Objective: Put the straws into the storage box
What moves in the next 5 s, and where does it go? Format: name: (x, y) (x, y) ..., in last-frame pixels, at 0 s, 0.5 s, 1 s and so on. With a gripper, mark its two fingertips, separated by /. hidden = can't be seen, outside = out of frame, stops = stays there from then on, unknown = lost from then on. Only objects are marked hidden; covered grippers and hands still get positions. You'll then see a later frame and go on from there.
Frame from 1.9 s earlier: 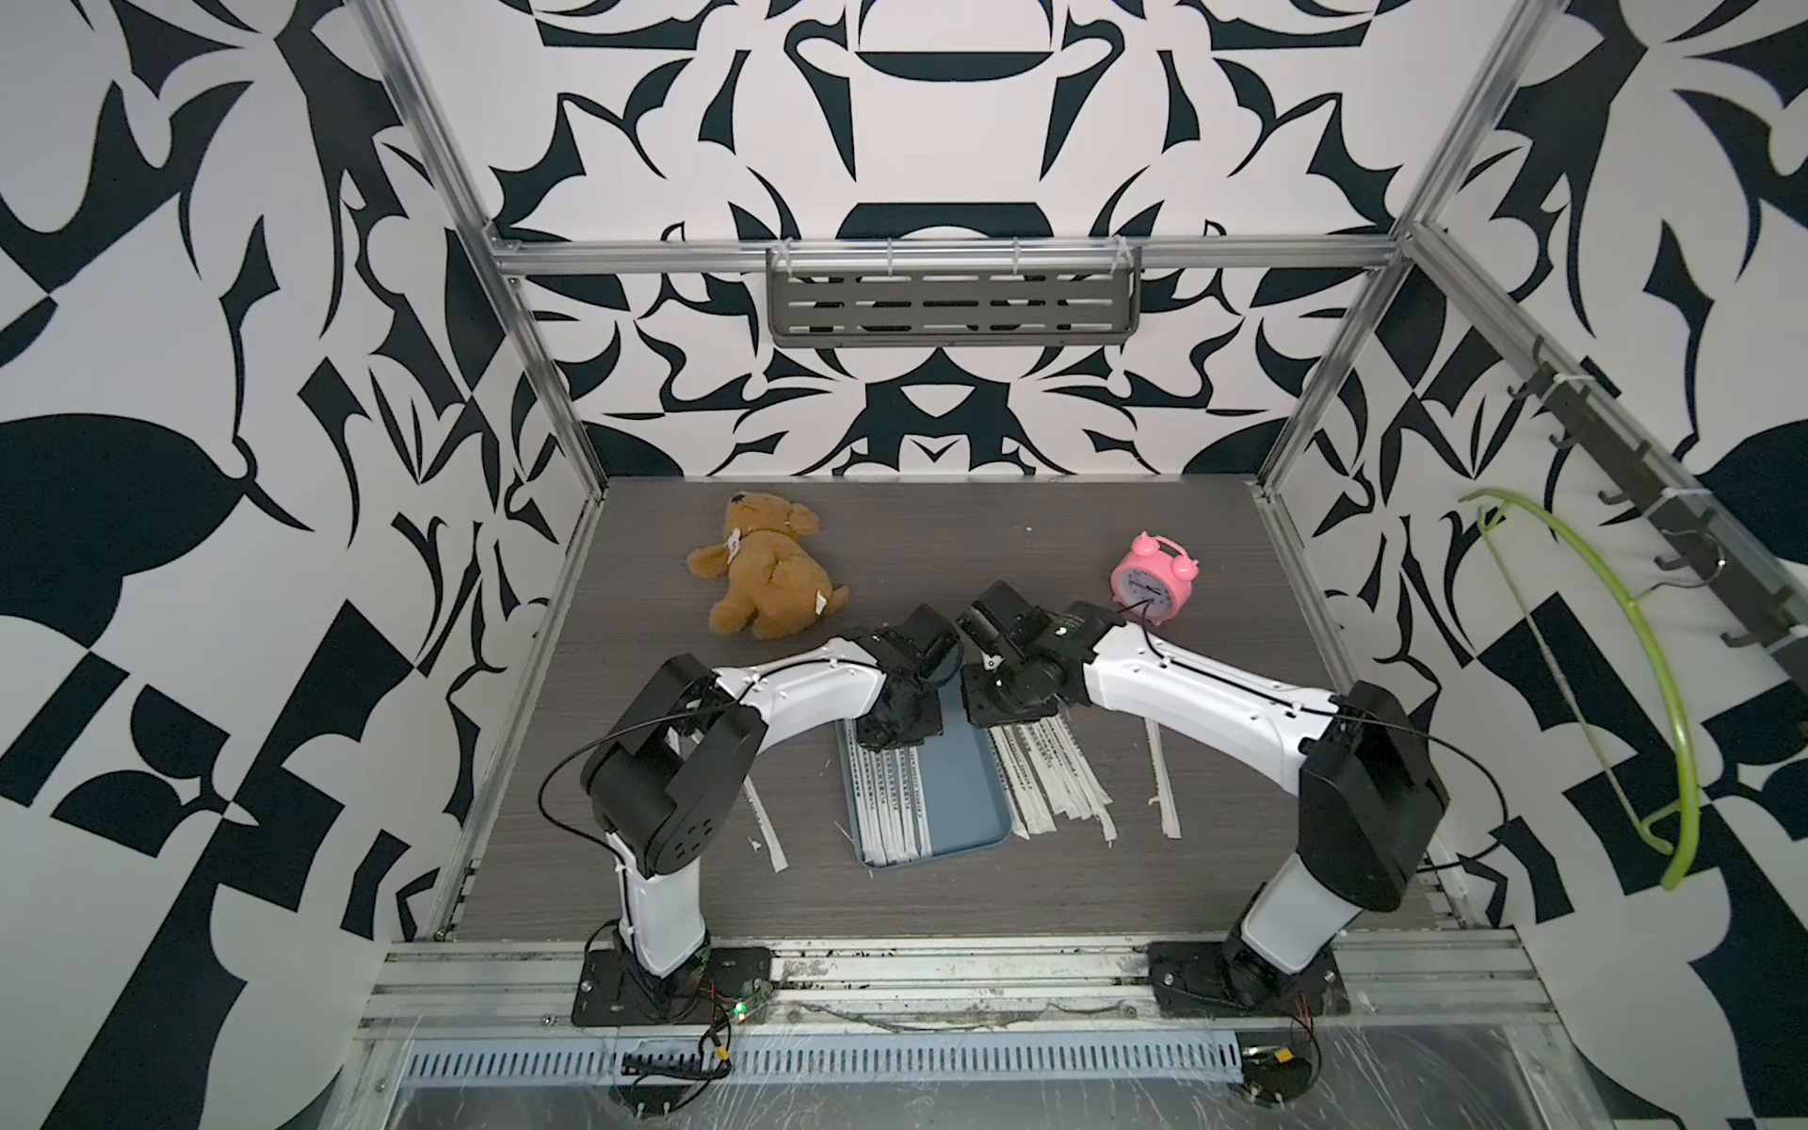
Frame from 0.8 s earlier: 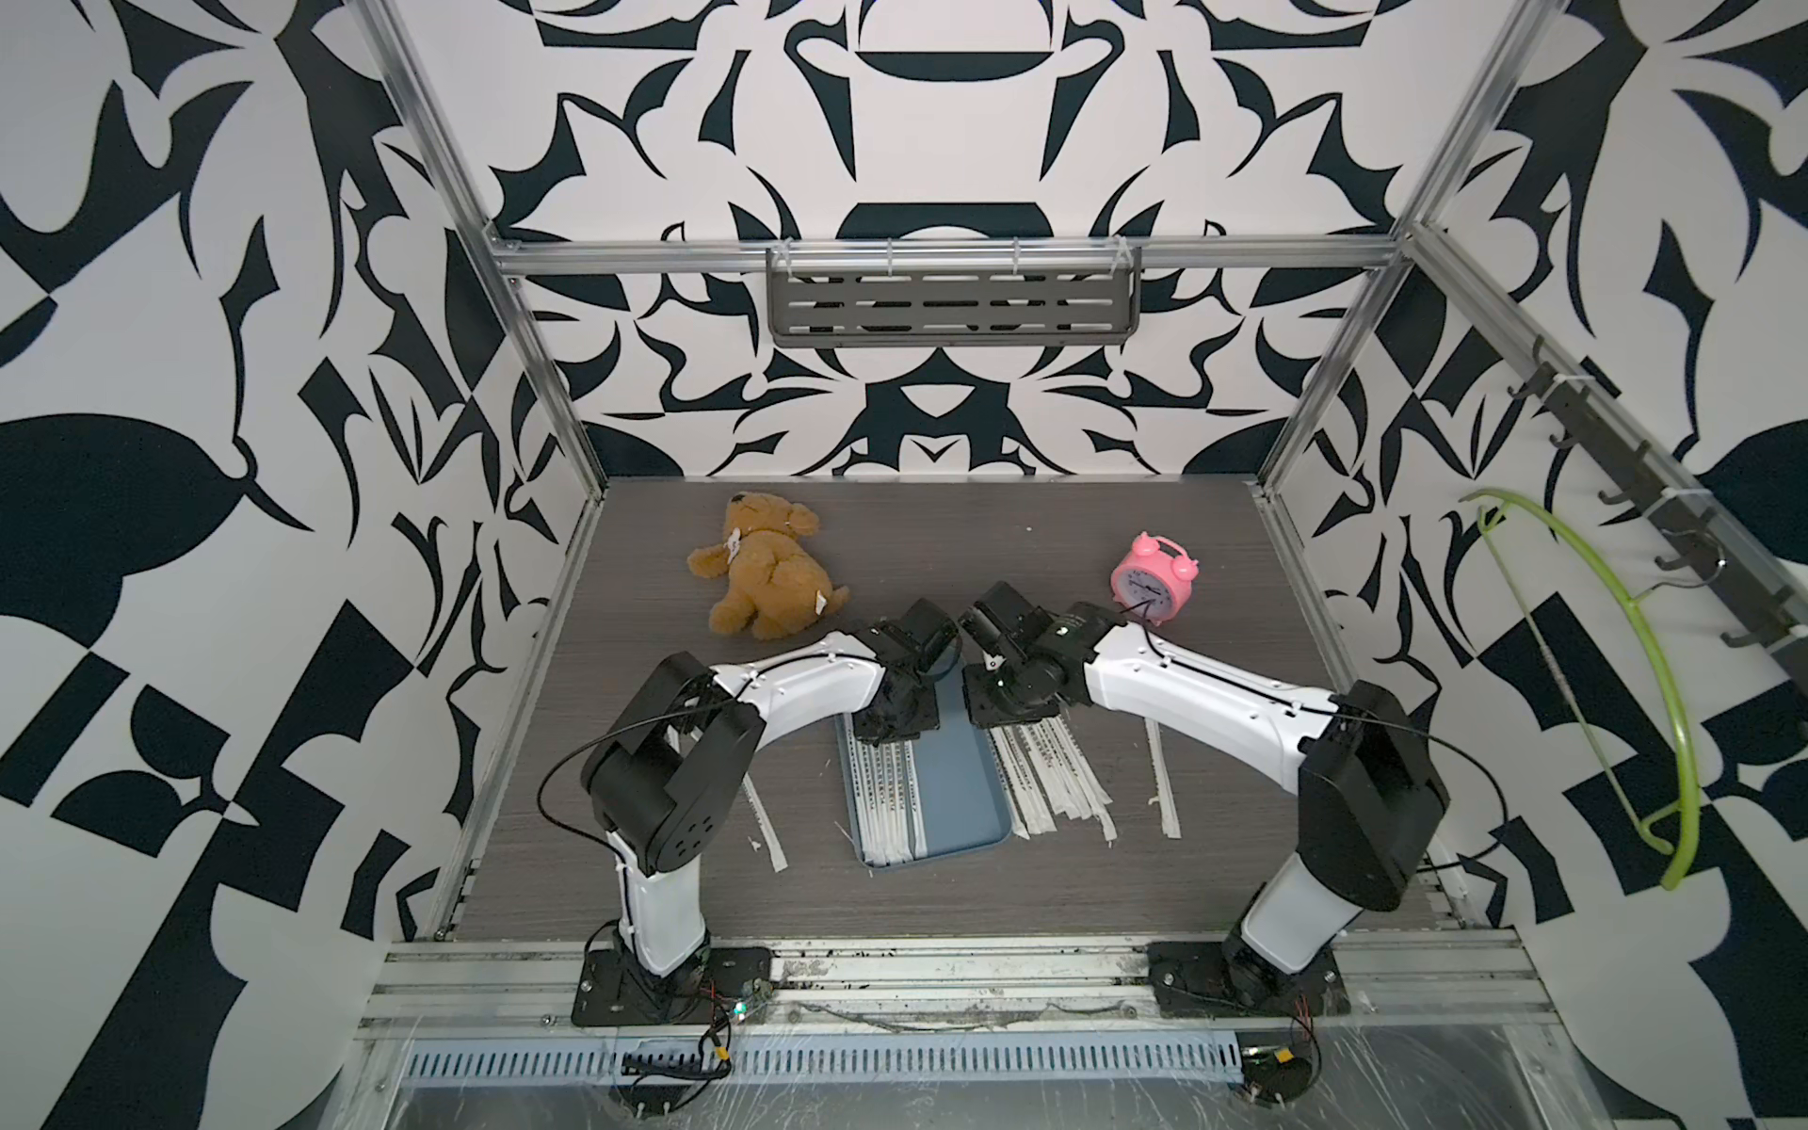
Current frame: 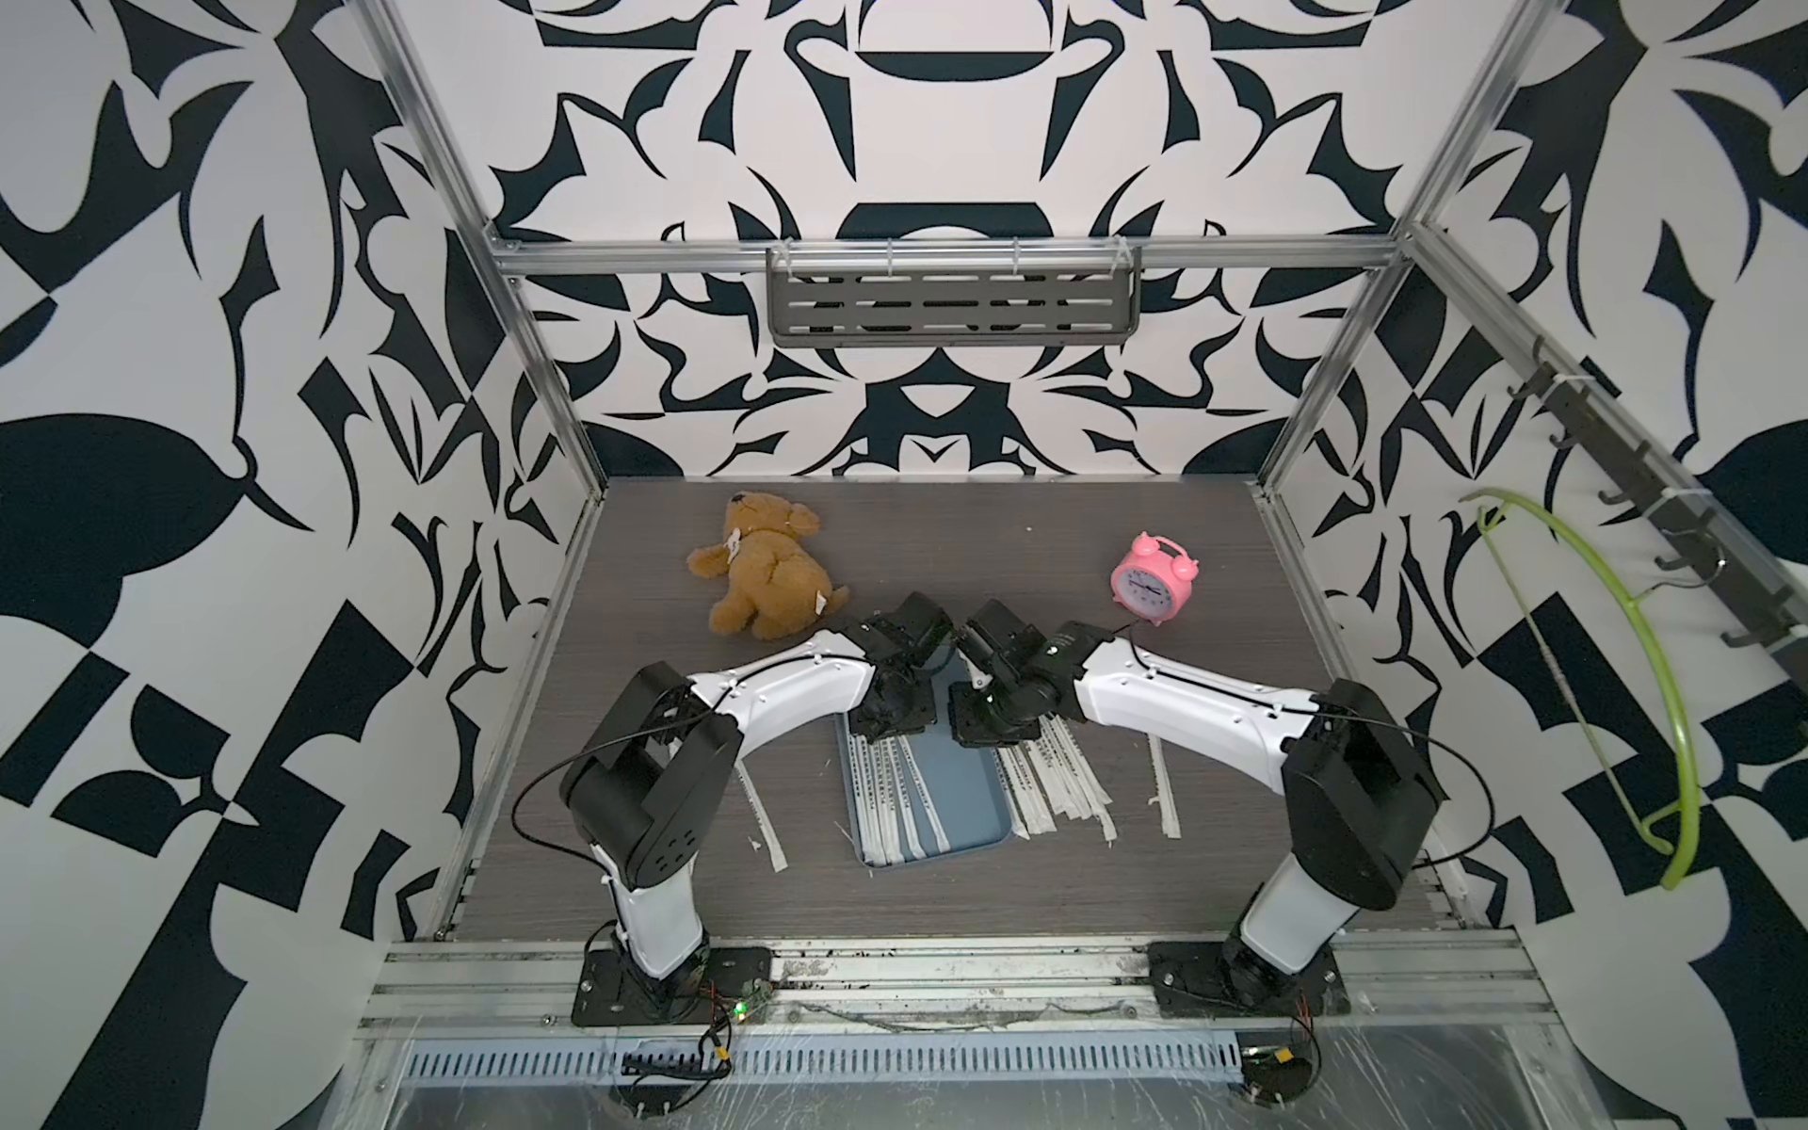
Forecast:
paper-wrapped straw: (1057, 732) (1057, 732) (1057, 732) (1057, 732) (1051, 732) (1051, 732) (1063, 732) (1071, 732) (966, 734) (927, 766) (923, 766)
paper-wrapped straw: (1065, 726) (1065, 726) (1065, 726) (1068, 726) (1082, 720) (1085, 720) (1097, 719) stops
robot's left gripper: (895, 724)/(911, 722) (854, 688)/(890, 685) (768, 714)/(820, 703) (780, 714)/(831, 703) (789, 718)/(839, 706) (790, 717)/(840, 706) (791, 717)/(840, 705) (788, 719)/(838, 707) (774, 742)/(816, 726) (787, 766)/(825, 750) (794, 768)/(831, 752)
robot's right gripper: (951, 729)/(964, 729) (1001, 708)/(1015, 710) (1081, 733)/(1093, 733) (1055, 732)/(1070, 731) (1068, 724)/(1081, 723) (1073, 715)/(1084, 714) (1069, 735)/(1080, 733) (1071, 732)/(1072, 732) (963, 723)/(964, 723) (922, 768)/(923, 768) (919, 772)/(919, 772)

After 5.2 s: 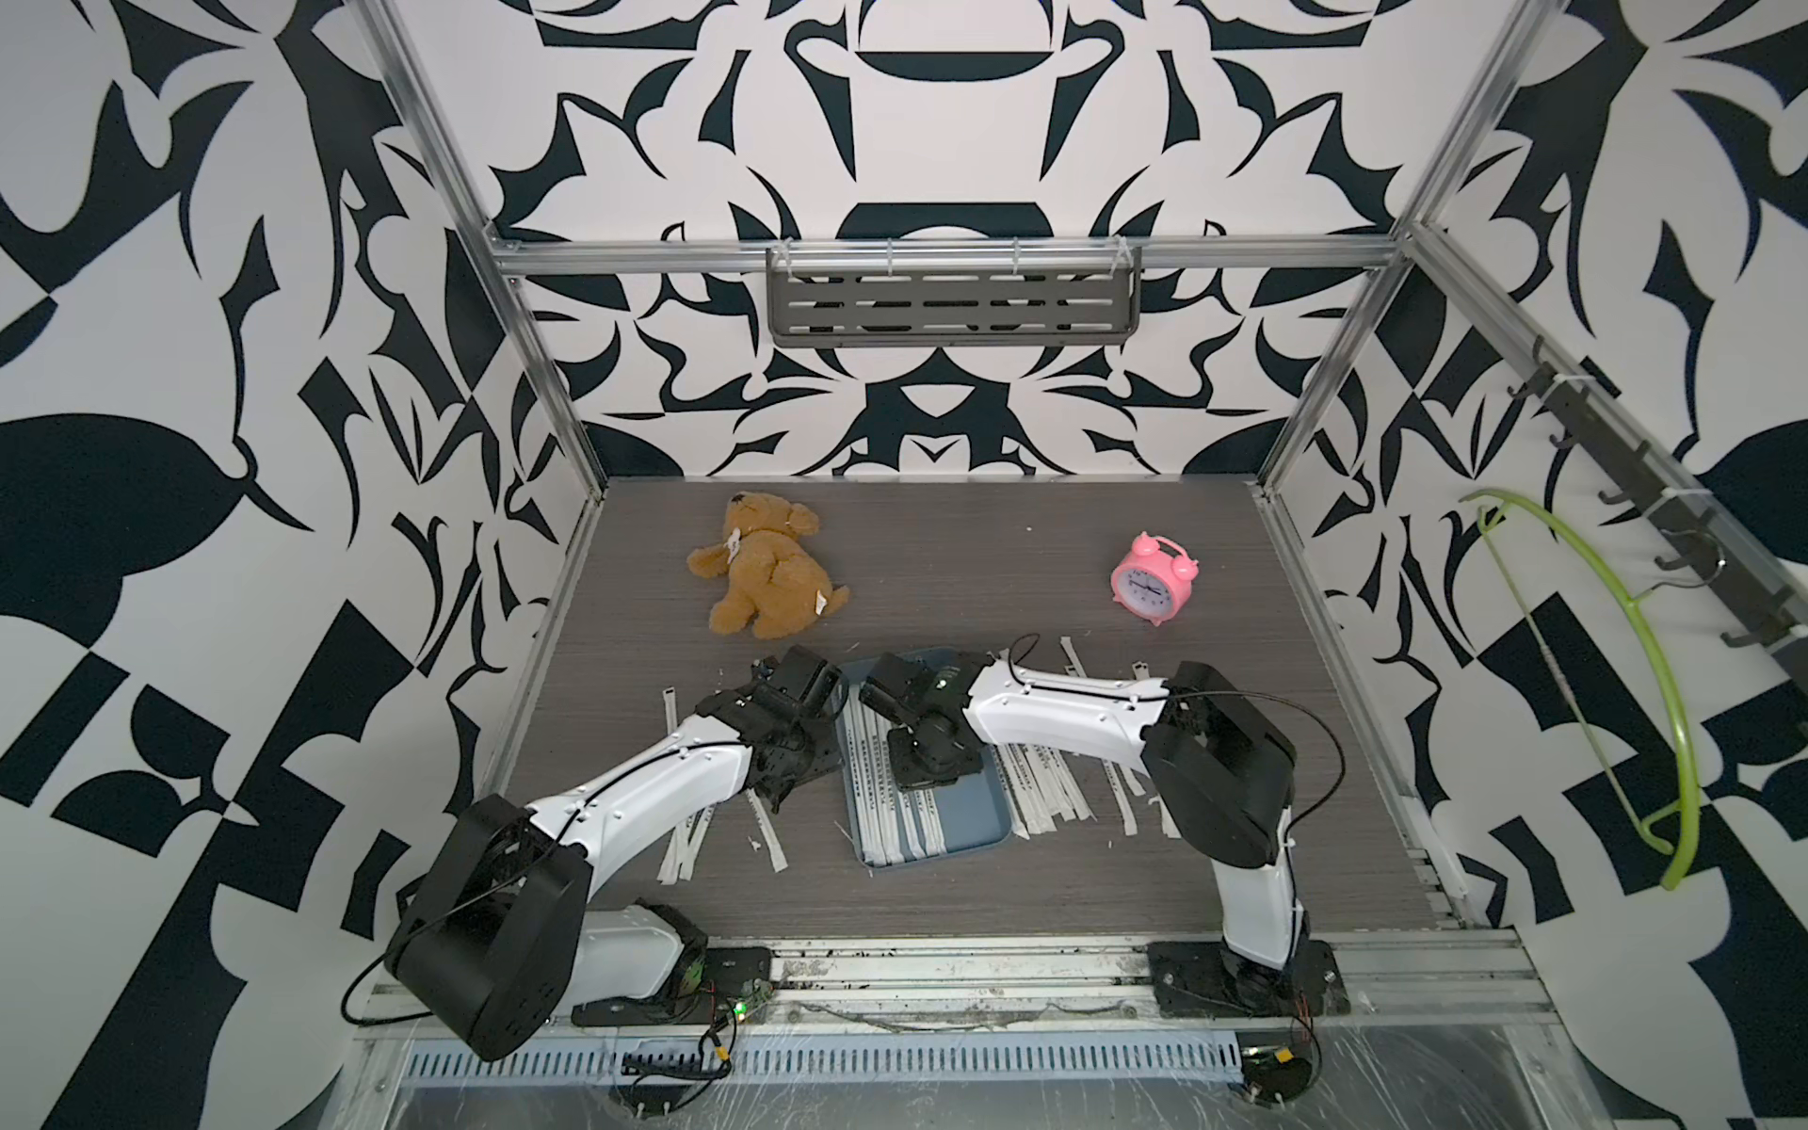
paper-wrapped straw: (751, 785) (751, 785) (751, 785) (773, 775) (809, 758) (844, 741) (911, 750) (926, 761) stops
robot's left gripper: (794, 768)/(831, 753) (786, 766)/(821, 752) (745, 784)/(776, 768) (750, 788)/(762, 783) (811, 763)/(813, 762) (829, 724)/(831, 724) (925, 746)/(927, 746) (926, 751)/(932, 749) (923, 758)/(932, 756) (921, 755)/(938, 751) (863, 707)/(915, 700)
robot's right gripper: (918, 772)/(918, 772) (914, 774)/(927, 772) (907, 736)/(926, 734) (922, 738)/(940, 736) (927, 733)/(943, 731) (931, 726)/(947, 724) (990, 697)/(1005, 698) (993, 702)/(1008, 703) (993, 705)/(1007, 705) (989, 707)/(1001, 707) (1085, 703)/(1098, 705)

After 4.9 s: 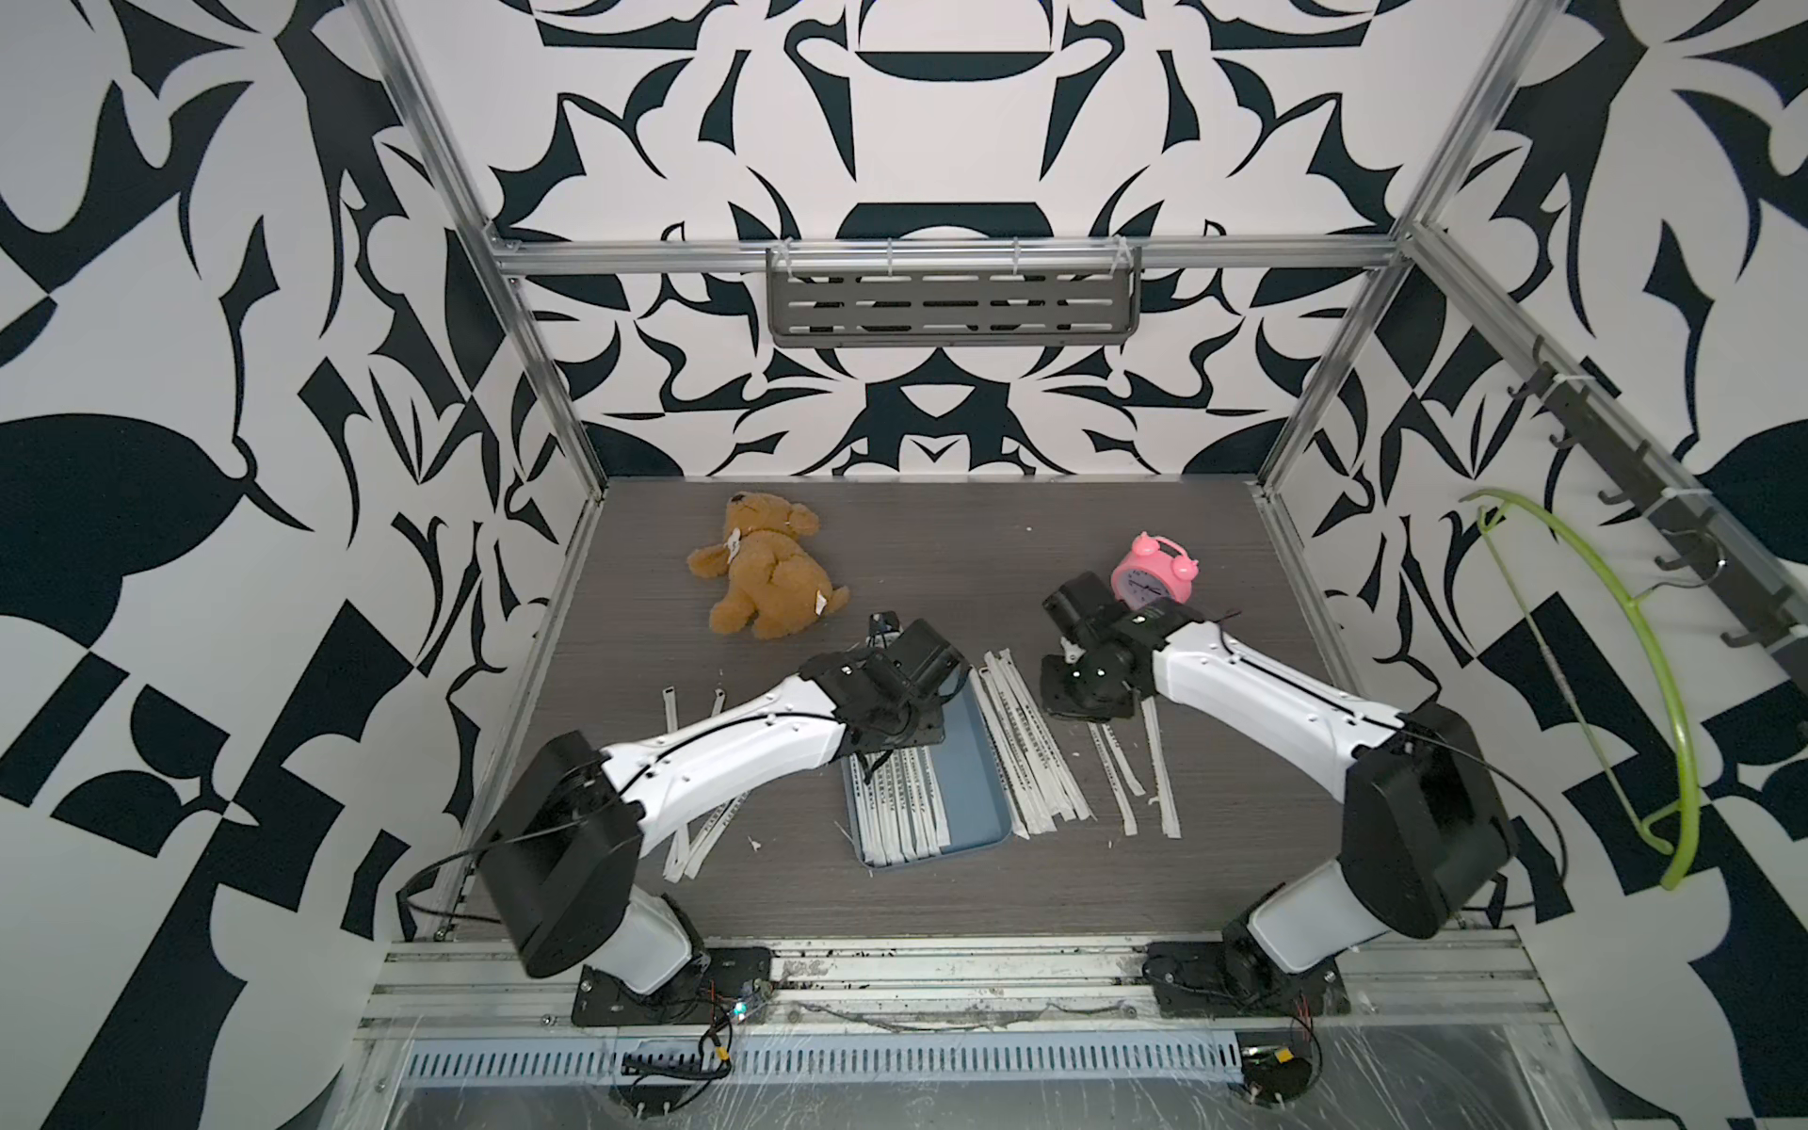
paper-wrapped straw: (1105, 718) (1105, 718) (1105, 715) (1031, 695) (983, 707) (960, 740) (945, 760) stops
robot's left gripper: (894, 722)/(930, 717) (774, 726)/(832, 709) (800, 729)/(852, 714) (801, 728)/(853, 713) (790, 742)/(840, 725) (794, 745)/(842, 727) (795, 746)/(842, 728) (796, 747)/(843, 729) (795, 726)/(843, 713) (837, 734)/(896, 726) (849, 746)/(909, 739)
robot's right gripper: (1053, 702)/(1065, 703) (1101, 719)/(1115, 720) (1103, 724)/(1113, 724) (1082, 689)/(1083, 689) (940, 750)/(941, 750) (942, 771)/(943, 771) (940, 772)/(948, 771) (937, 770)/(954, 768) (985, 715)/(1001, 714) (1091, 740)/(1111, 741) (1090, 750)/(1096, 750)

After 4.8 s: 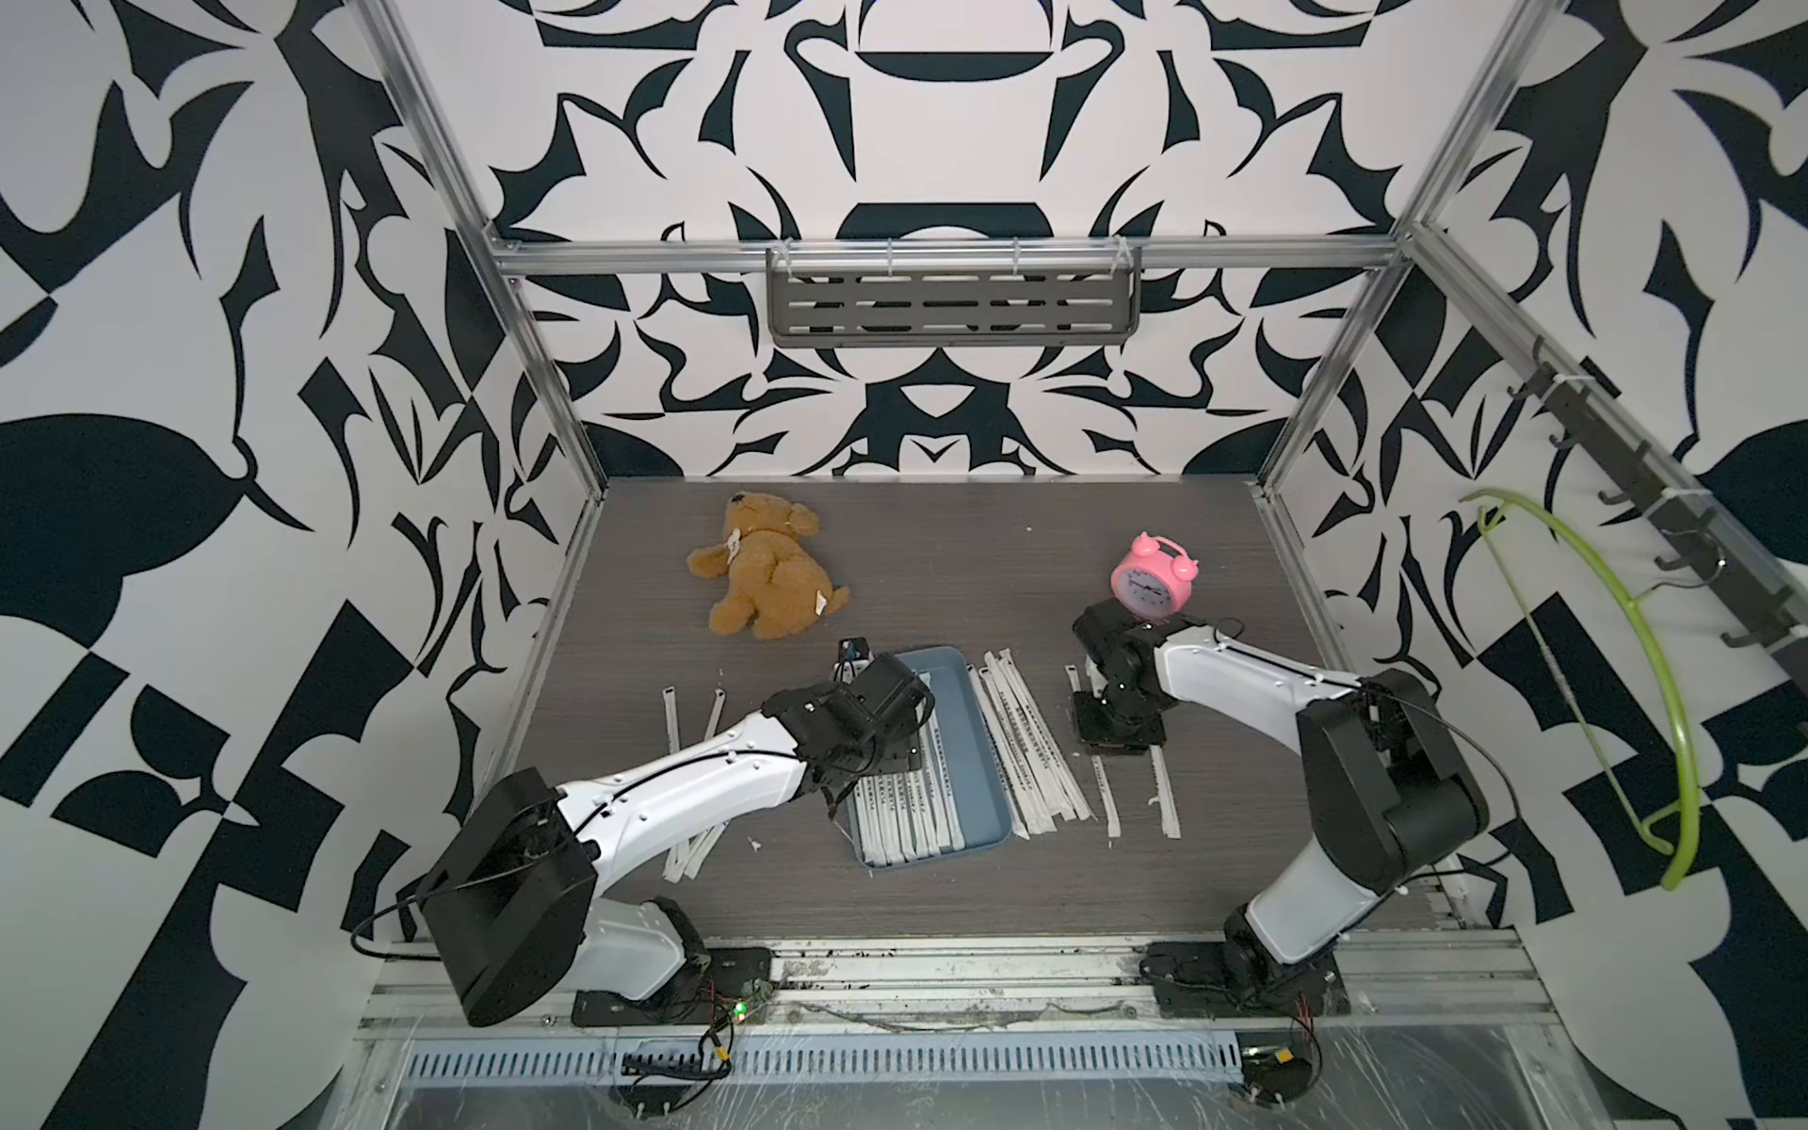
paper-wrapped straw: (1093, 751) (1093, 743) (996, 753) (953, 757) stops
paper-wrapped straw: (740, 794) (740, 794) (740, 794) (740, 794) (740, 794) (741, 793) (748, 791) (756, 789) (773, 772) (879, 734) (954, 731)
robot's left gripper: (849, 746)/(909, 739) (841, 738)/(901, 730) (771, 747)/(830, 726) (770, 758)/(828, 736) (767, 756)/(815, 738) (743, 776)/(787, 756) (738, 794)/(774, 778) (749, 789)/(769, 781) (778, 777)/(783, 775) (852, 707)/(854, 706) (966, 735)/(968, 734)
robot's right gripper: (1087, 747)/(1104, 748) (1086, 736)/(1087, 736) (944, 741)/(945, 741) (943, 756)/(946, 755) (939, 760)/(951, 757) (937, 741)/(956, 737) (937, 731)/(957, 728) (937, 730)/(956, 727) (939, 728)/(958, 725) (976, 684)/(995, 683) (1031, 669)/(1050, 671)

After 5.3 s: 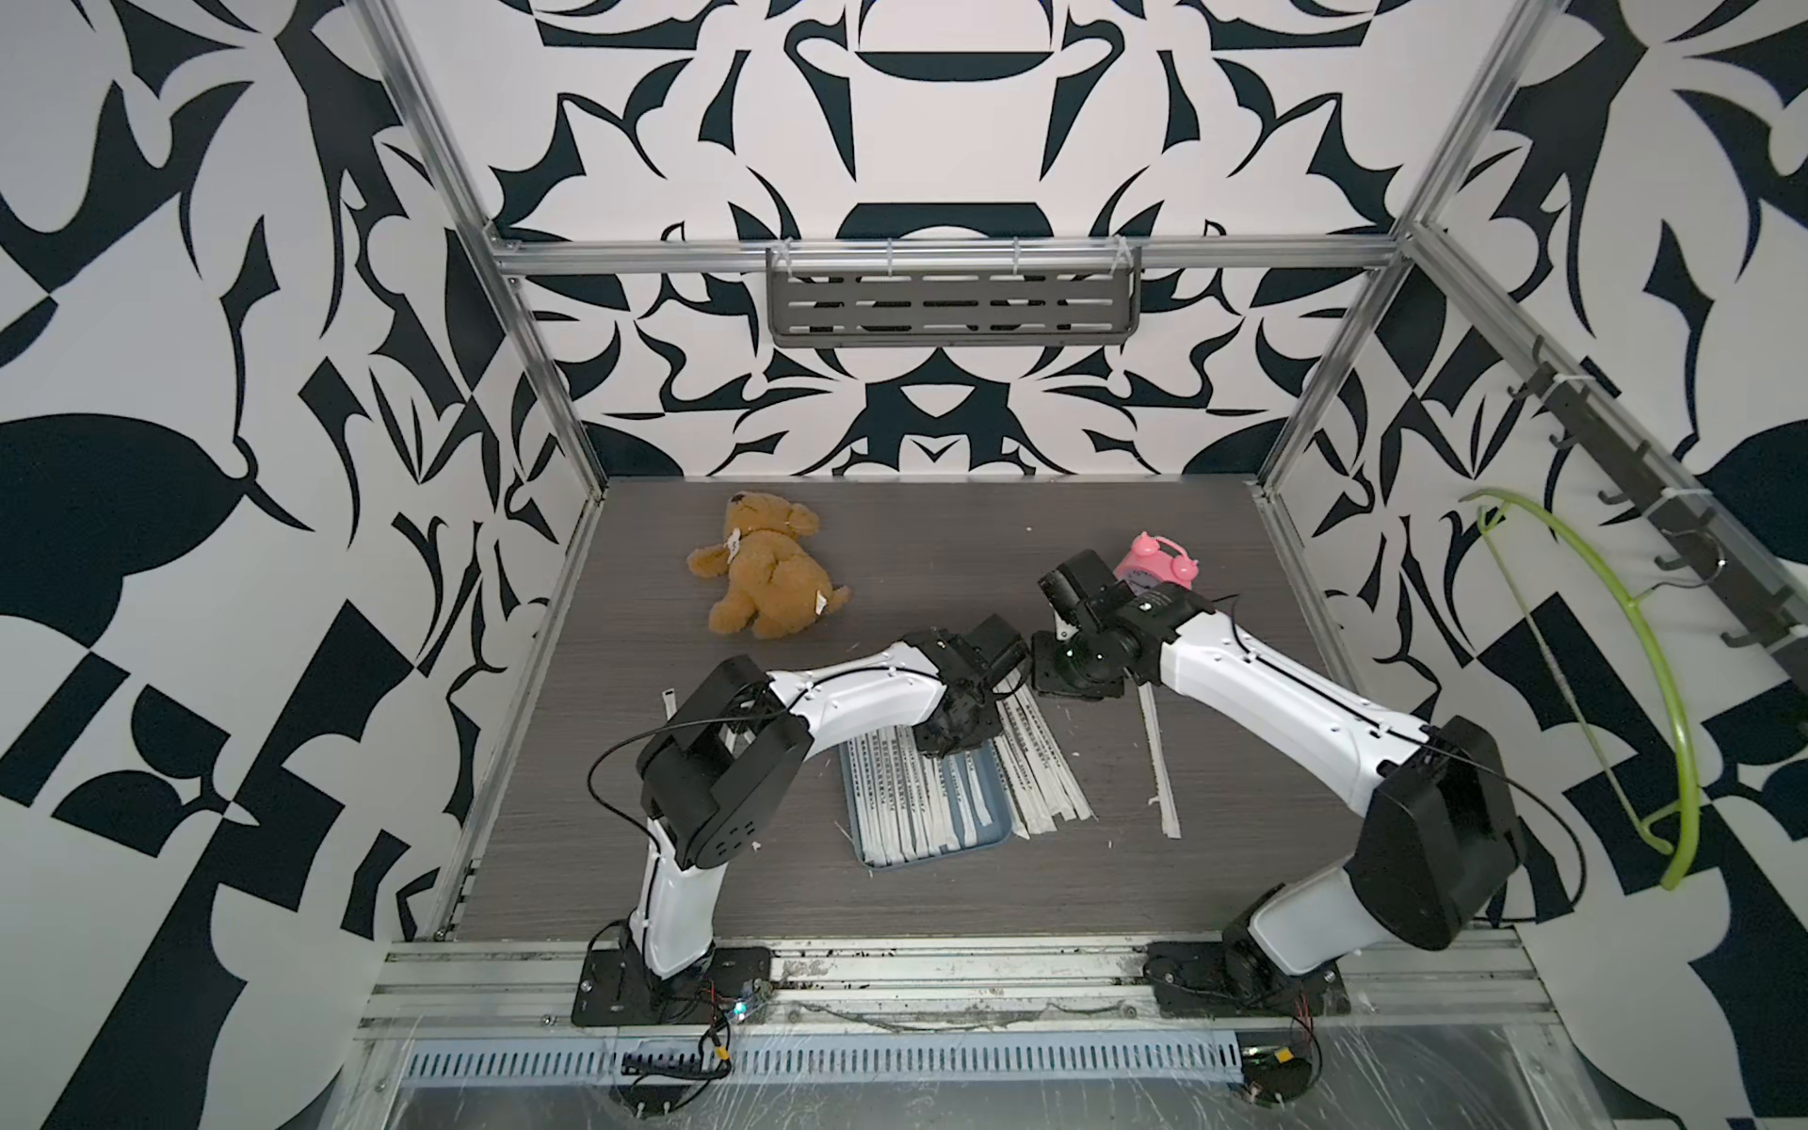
paper-wrapped straw: (1034, 734) (1034, 734) (1034, 734) (1034, 734) (1034, 734) (1034, 734) (1047, 718) (1045, 716) (1043, 704) (1016, 705) (993, 696)
robot's left gripper: (965, 739)/(966, 739) (955, 747)/(956, 747) (946, 749)/(958, 747) (934, 724)/(961, 720) (771, 715)/(829, 699) (774, 731)/(828, 712) stops
robot's right gripper: (1032, 675)/(1051, 677) (1031, 675)/(1050, 677) (1029, 676)/(1047, 678) (1034, 679)/(1050, 680) (1123, 721)/(1140, 724) (1041, 751)/(1057, 749) (1063, 729)/(1081, 729) (1044, 732)/(1060, 730) (1041, 728)/(1045, 728) (1016, 723)/(1018, 723) (1013, 698)/(1014, 698)

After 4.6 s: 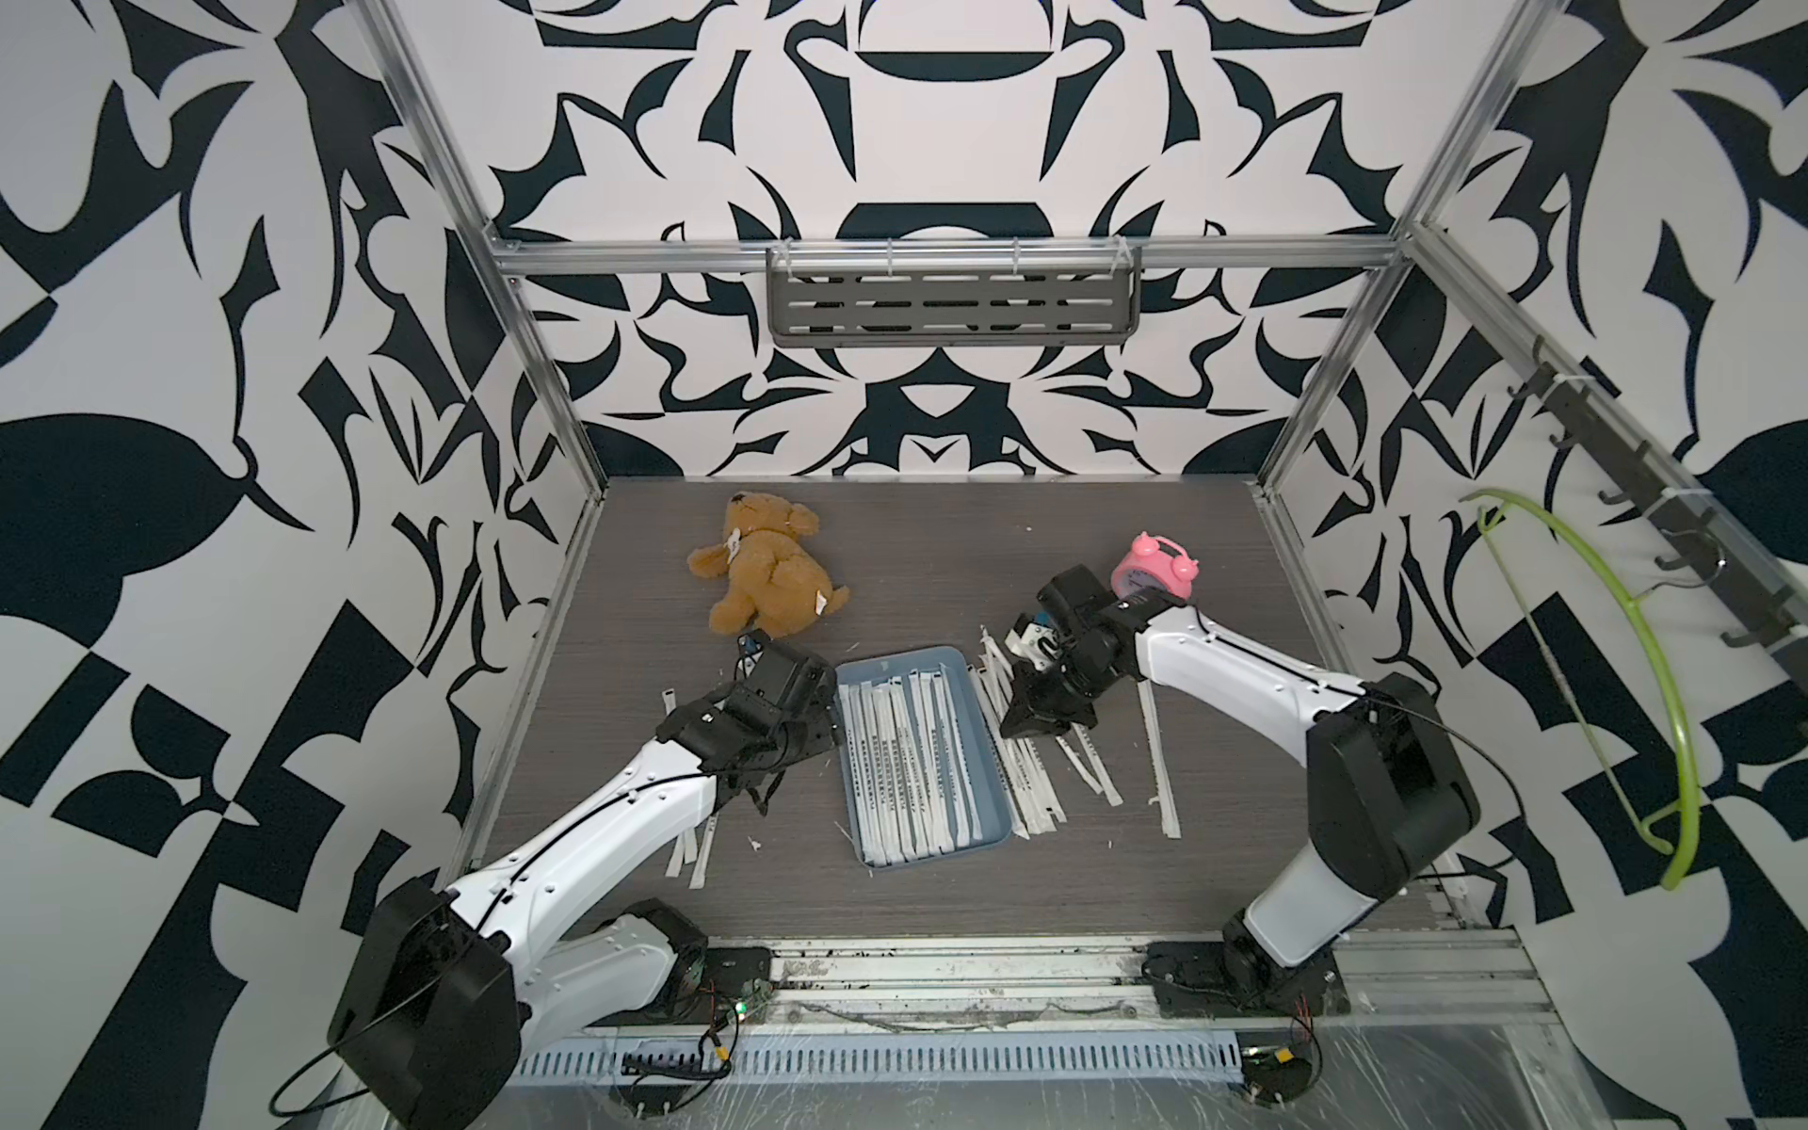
paper-wrapped straw: (1006, 706) (989, 692) (972, 678) (986, 672) (976, 715) (979, 756) stops
paper-wrapped straw: (1048, 715) (1037, 698) (1025, 681) (1074, 679) (1085, 681) (1085, 681) (1085, 681) (1085, 681) (1085, 681) (1077, 684) (1039, 698)
robot's left gripper: (781, 736)/(834, 716) (780, 738)/(833, 718) (780, 739)/(833, 719) (780, 739)/(833, 719) (781, 752)/(831, 730) (788, 752)/(836, 729) (788, 754)/(836, 732) (788, 754)/(836, 732) (805, 756)/(857, 741) stops
robot's right gripper: (1000, 732)/(1002, 732) (985, 702)/(987, 703) (969, 693)/(970, 694) (995, 687)/(996, 688) (971, 769)/(971, 769) (985, 776)/(988, 775) (975, 773)/(987, 770) (967, 749)/(983, 746) (1078, 660)/(1102, 667) (1073, 672)/(1088, 676) (1084, 682)/(1089, 683)

